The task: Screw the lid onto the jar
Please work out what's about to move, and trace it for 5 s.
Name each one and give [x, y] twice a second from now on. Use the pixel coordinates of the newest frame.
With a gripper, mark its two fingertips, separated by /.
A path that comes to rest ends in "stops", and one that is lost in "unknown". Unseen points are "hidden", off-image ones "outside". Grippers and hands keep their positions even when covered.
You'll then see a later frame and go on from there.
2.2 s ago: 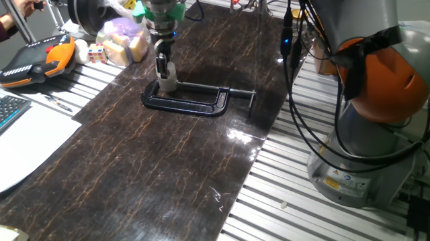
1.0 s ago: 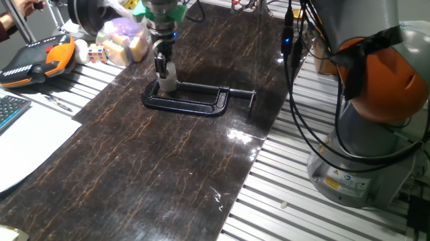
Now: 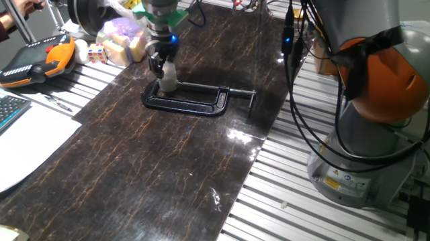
gripper: [160, 76]/[171, 65] [159, 76]/[172, 66] [157, 75]/[173, 67] [156, 74]/[174, 68] [156, 73]/[175, 68] [155, 73]/[175, 69] [155, 71]/[176, 70] [155, 70]/[176, 71] [155, 69]/[175, 72] stops

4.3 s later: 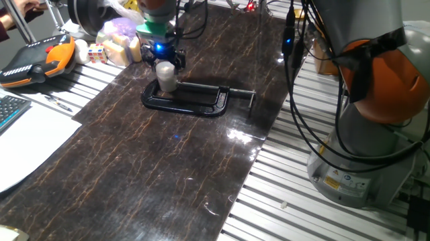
gripper: [155, 68]/[175, 72] [153, 67]/[177, 72] [153, 67]/[178, 68] [152, 68]/[177, 65] [152, 69]/[177, 64] [152, 70]/[176, 62] [153, 71]/[175, 61] [154, 71]/[174, 60] [156, 72]/[172, 58] [158, 73]/[171, 58] [160, 74]/[169, 58]

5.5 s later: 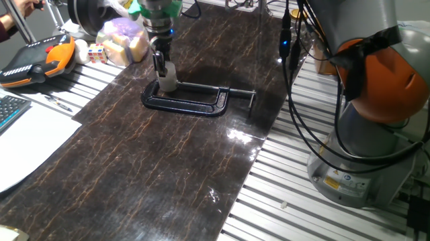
gripper: [162, 75]/[167, 59] [163, 76]/[167, 60] [164, 76]/[166, 63] [164, 76]/[167, 63] [163, 76]/[168, 64] [162, 76]/[169, 64] [161, 76]/[170, 64] [159, 75]/[172, 65] stops

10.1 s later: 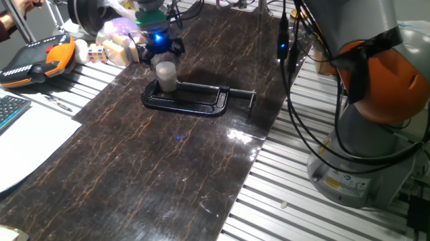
gripper: [152, 67]/[177, 62] [152, 68]/[175, 60] [152, 69]/[174, 59] [153, 70]/[173, 58] [155, 71]/[171, 58] [156, 72]/[169, 57] [158, 73]/[167, 57] [161, 73]/[165, 58] [161, 74]/[164, 58] stops

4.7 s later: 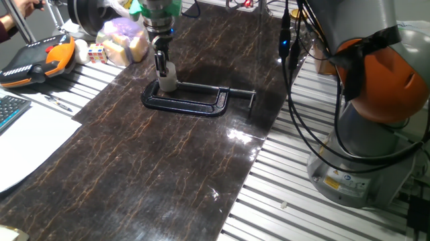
gripper: [163, 75]/[166, 60] [163, 75]/[166, 62] [164, 76]/[166, 63] [163, 76]/[167, 63] [162, 76]/[168, 63] [161, 75]/[169, 63] [160, 75]/[171, 63] [158, 75]/[172, 64] [157, 74]/[173, 64] stops

